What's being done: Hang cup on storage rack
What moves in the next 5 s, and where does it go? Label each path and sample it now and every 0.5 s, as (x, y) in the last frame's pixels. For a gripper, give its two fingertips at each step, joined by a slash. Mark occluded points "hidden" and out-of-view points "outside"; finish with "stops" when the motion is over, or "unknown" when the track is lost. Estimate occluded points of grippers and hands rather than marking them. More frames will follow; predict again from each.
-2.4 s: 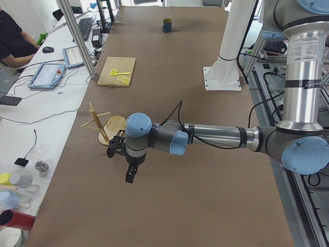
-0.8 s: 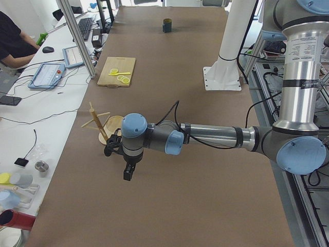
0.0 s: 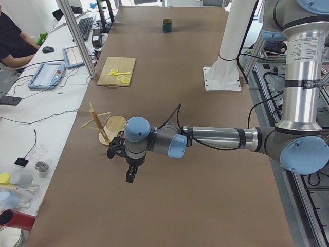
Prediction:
dark blue mug: (167, 26) (167, 26) (167, 26) (167, 26) (167, 26) (167, 26) (167, 26) (164, 23) (160, 17) (157, 18) (157, 32)
robot's right gripper: (161, 2)/outside (165, 4)/(169, 0) (166, 10)/(172, 7) (166, 13)/(173, 11) (165, 18)/(173, 17) (166, 21)/(173, 21) (166, 21)/(174, 21) (168, 24)/(171, 24) (165, 18)/(166, 18) (157, 11)/(157, 11) (156, 23)/(156, 23)

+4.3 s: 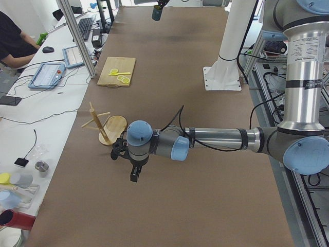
dark blue mug: (157, 13) (157, 28) (157, 43) (158, 57) (161, 67) (161, 71) (161, 74) (162, 76) hidden hidden hidden
robot's left gripper: (136, 178)/(142, 160) (135, 175)/(141, 158) (135, 172)/(141, 154) (135, 171)/(141, 154) (135, 171)/(141, 154) (135, 172)/(141, 154) (136, 173)/(142, 155) (136, 172)/(142, 154) (131, 156)/(139, 140) (134, 123)/(142, 108) (140, 95)/(150, 82)
robot's right gripper: (160, 12)/(160, 12) (155, 17)/(155, 17) (159, 35)/(159, 35) (157, 53)/(157, 53) (160, 62)/(160, 62) (161, 69)/(161, 68) (161, 70)/(161, 69) (162, 71)/(162, 70) (158, 67)/(161, 62) (152, 56)/(156, 50) (150, 44)/(153, 38)

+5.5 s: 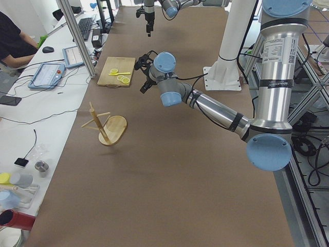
dark blue mug: hidden hidden hidden (162, 76) (162, 76) (162, 75) (160, 73) (142, 66) (124, 59) (109, 57) (99, 59)
robot's left gripper: (144, 89)/(154, 79) (148, 87)/(158, 78) (158, 84)/(166, 76) (162, 83)/(169, 75) (163, 83)/(170, 75) (164, 81)/(170, 74) (166, 76)/(168, 74) (160, 64)/(161, 62) (134, 58)/(135, 56) (119, 57)/(119, 54) (107, 57)/(106, 54)

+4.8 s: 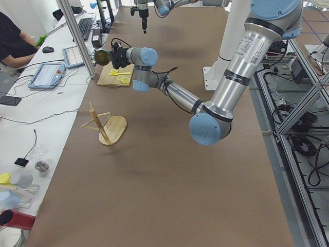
dark blue mug: (103, 58) (94, 61) (90, 66) (93, 74) (96, 82) (95, 87) (95, 91) (95, 92) (95, 92) (98, 91) (94, 90)
robot's left gripper: (113, 57)/(112, 53) (102, 58)/(100, 55) (95, 68)/(93, 65) (101, 75)/(100, 73) (105, 81)/(104, 80) (105, 85)/(104, 84) (103, 90)/(102, 88) (102, 91)/(101, 90) (104, 90)/(103, 89) (106, 89)/(105, 88) (104, 88)/(102, 87)

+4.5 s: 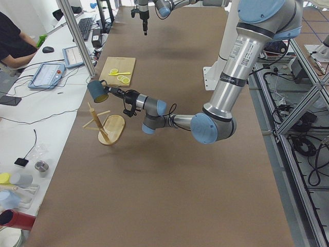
dark blue mug: (98, 91) (94, 90) (91, 90) (88, 89) (87, 90) (87, 92) (88, 93) (90, 95) (92, 96) (95, 97) (98, 98)
robot's left gripper: (106, 89)/(105, 88) (104, 88)/(103, 87) (100, 86)/(99, 84) (97, 86)/(96, 85) (93, 89)/(92, 87) (93, 90)/(92, 89) (96, 91)/(94, 89) (98, 92)/(97, 91) (101, 94)/(99, 92) (103, 95)/(102, 93) (106, 96)/(104, 95)

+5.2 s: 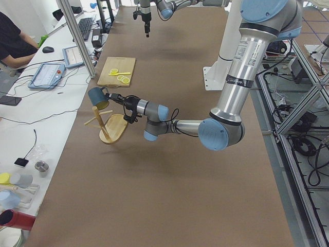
robot's left gripper: (107, 96)/(105, 95) (109, 96)/(108, 94) (110, 96)/(108, 94) (108, 96)/(107, 95) (107, 97)/(105, 96) (111, 100)/(104, 95) (115, 98)/(108, 92) (124, 95)/(118, 89) (132, 76)/(129, 65) (114, 67)/(117, 45) (92, 77)/(96, 53)
robot's right gripper: (147, 38)/(148, 33) (147, 38)/(148, 33) (147, 38)/(148, 33) (147, 38)/(148, 33) (147, 38)/(148, 33) (147, 38)/(148, 33) (147, 38)/(148, 33) (147, 38)/(148, 33) (147, 38)/(148, 33) (146, 33)/(147, 28) (144, 22)/(145, 17)

